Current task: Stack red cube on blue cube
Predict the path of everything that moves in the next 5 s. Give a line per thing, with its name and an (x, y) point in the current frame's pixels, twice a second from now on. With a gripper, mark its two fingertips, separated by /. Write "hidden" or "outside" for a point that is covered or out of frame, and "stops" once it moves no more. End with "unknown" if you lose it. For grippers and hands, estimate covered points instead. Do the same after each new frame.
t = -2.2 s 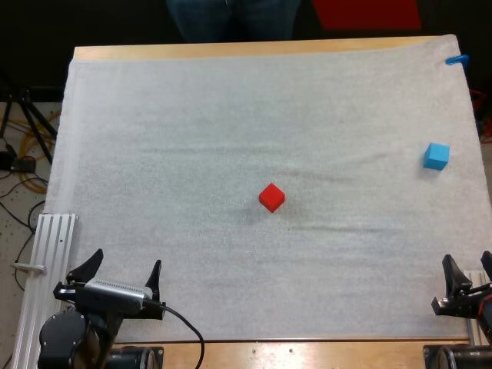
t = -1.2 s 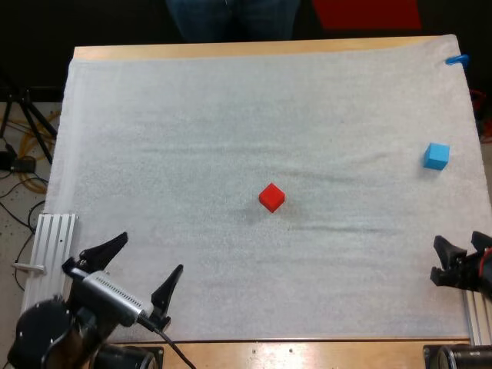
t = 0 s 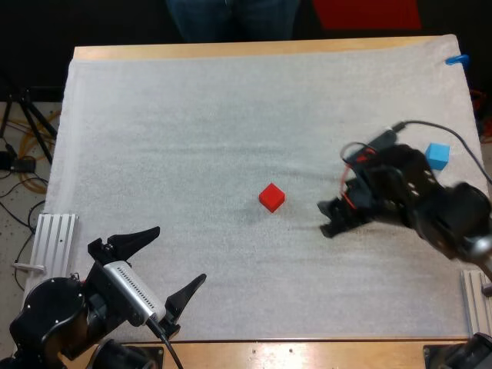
red cube: (271, 198) (271, 198) (271, 198) hidden hidden hidden (286, 155) (356, 119) (444, 102) (446, 131) (440, 143)
robot's right gripper: (324, 201)/(345, 174) (293, 176)/(309, 149) (275, 191)/(287, 166) (267, 202)/(279, 178) (272, 199)/(284, 176) (276, 190)/(286, 174) (274, 157)/(287, 139) (352, 119)/(371, 106) (438, 105)/(462, 98) (444, 135)/(466, 130) (435, 143)/(457, 140)

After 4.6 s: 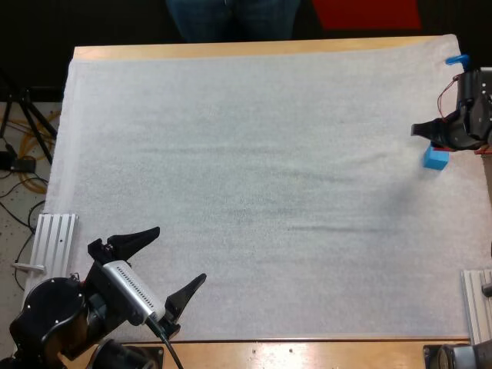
red cube: (444, 138) (439, 145) (443, 145) (443, 146) stops
robot's left gripper: (159, 234)/(200, 275) (159, 235)/(200, 275) (159, 235)/(200, 275) (159, 235)/(200, 275) (159, 235)/(200, 275) (159, 235)/(200, 275) (159, 235)/(200, 275) (155, 191)/(204, 218) (77, 166)/(137, 175) (57, 221)/(124, 232) (69, 297)/(133, 308)
robot's right gripper: (441, 137)/(464, 133) (435, 143)/(456, 140) (442, 142)/(464, 141) (437, 141)/(459, 141) (434, 140)/(462, 139) (440, 130)/(469, 128) (460, 121)/outside outside (481, 173)/outside outside (490, 262)/outside

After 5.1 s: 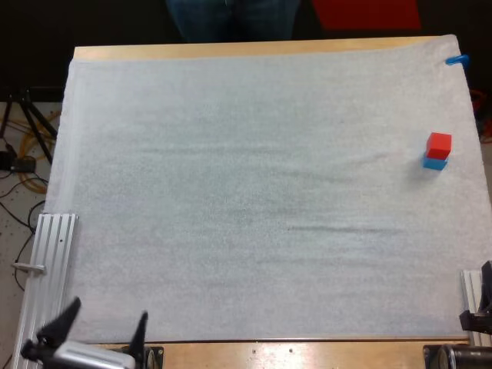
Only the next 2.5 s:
robot's left gripper: (78, 309)/(139, 320) (75, 294)/(138, 306) (101, 262)/(155, 272) (103, 257)/(156, 266) stops
robot's right gripper: (486, 267)/outside (481, 262)/outside (465, 257)/outside stops

